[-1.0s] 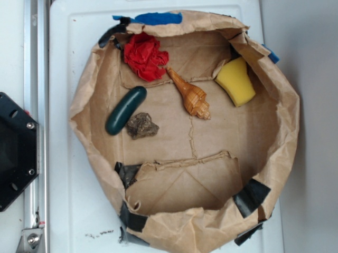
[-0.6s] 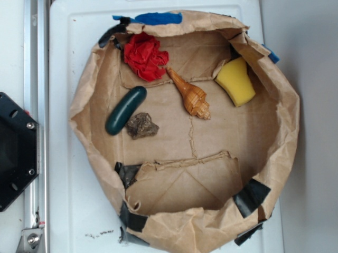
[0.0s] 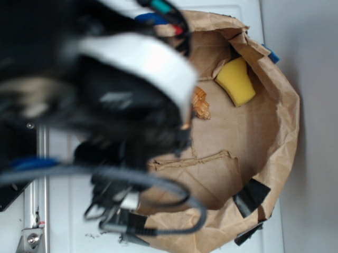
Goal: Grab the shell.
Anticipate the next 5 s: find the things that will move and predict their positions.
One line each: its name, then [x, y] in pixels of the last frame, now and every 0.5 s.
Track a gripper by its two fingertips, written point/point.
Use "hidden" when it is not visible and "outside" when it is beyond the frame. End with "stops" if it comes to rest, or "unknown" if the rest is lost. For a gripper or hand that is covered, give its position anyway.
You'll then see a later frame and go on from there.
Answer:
robot's right gripper: [132, 101]/[127, 175] [166, 102]/[139, 163] [183, 97]/[159, 154] [210, 105]/[186, 148] [221, 114]/[198, 153] [216, 113]/[193, 151] [184, 98]/[154, 137] [192, 84]/[166, 124] [209, 79]/[186, 119] [216, 79]/[195, 118] [209, 89]/[189, 122]

